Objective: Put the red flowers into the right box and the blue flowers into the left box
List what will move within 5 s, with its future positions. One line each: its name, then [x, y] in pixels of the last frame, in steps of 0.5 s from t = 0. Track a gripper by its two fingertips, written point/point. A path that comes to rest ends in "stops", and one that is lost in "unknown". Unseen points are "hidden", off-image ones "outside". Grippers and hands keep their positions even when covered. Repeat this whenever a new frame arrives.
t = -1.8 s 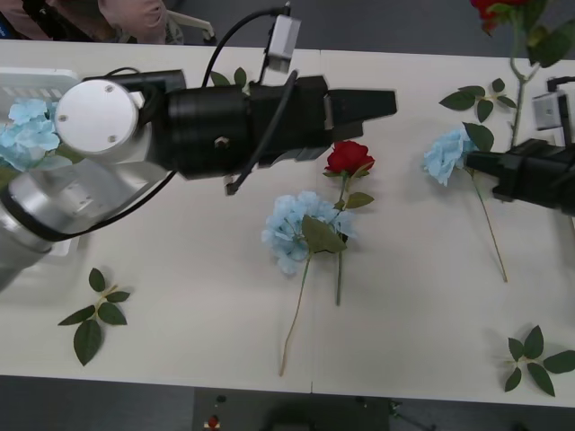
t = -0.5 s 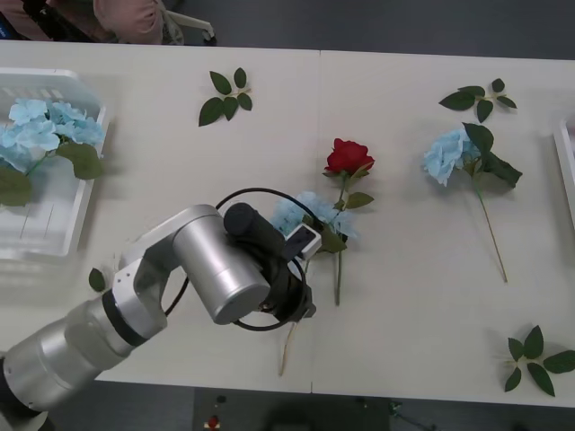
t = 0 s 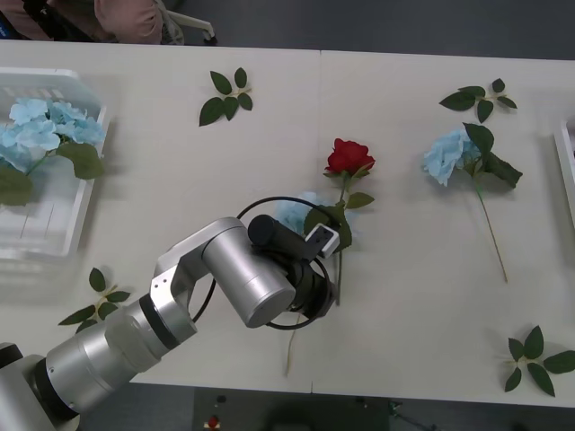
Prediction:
blue hydrangea with stem: [313, 266] [282, 202] [128, 167] [7, 148] [19, 194] [23, 205] [23, 205] hidden [23, 205] stops
blue hydrangea with stem: [473, 186] [473, 186] [473, 186] [473, 186] [475, 187] [468, 157] [441, 81] [383, 47] [327, 49] [309, 50] [310, 57]
left gripper: [307, 290]/[300, 286] [264, 241]/[258, 235] outside outside outside [204, 209]/[174, 185] [314, 171]/[281, 126] [293, 208]/[262, 158] [332, 189]/[296, 147] [333, 176]/[321, 162] [301, 169]/[295, 162]
right gripper: outside [524, 199]/[532, 179] [492, 199]/[500, 177] [467, 198]/[475, 176] [472, 191]/[475, 181] [464, 168]/[467, 162] [440, 95]/[443, 91] [376, 55]/[379, 50] [315, 57]/[320, 53] [294, 66]/[298, 62] [292, 67]/[302, 71]

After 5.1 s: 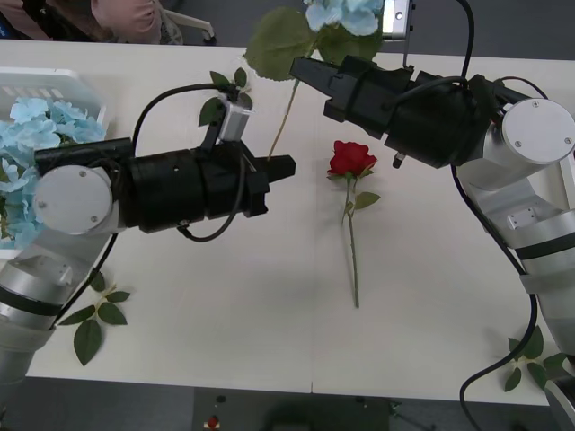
blue hydrangea with stem: [310, 58] hidden hidden hidden hidden [9, 96] stops
red rose with stem: [353, 215] [353, 215] [353, 215] [353, 215] [353, 215] [354, 215] [364, 210] [392, 181] hidden hidden hidden
left gripper: [295, 168]/[290, 162] outside outside outside outside [124, 128]/[101, 127] [261, 214]/[228, 160] [242, 247]/[214, 172] [252, 245]/[222, 178] stops
right gripper: [291, 67]/[303, 73] [313, 115]/[332, 112] [334, 163]/[362, 152] [335, 179]/[370, 178] [337, 187]/[370, 187] [343, 193]/[367, 194] [359, 187]/[366, 187] [385, 159]/[393, 159] outside outside outside

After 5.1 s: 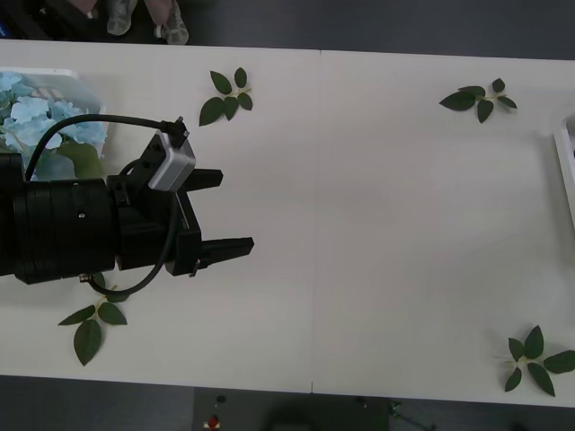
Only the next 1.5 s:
right gripper: outside [546, 131]/[564, 110] [447, 166]/[475, 127] [456, 207]/[454, 153]

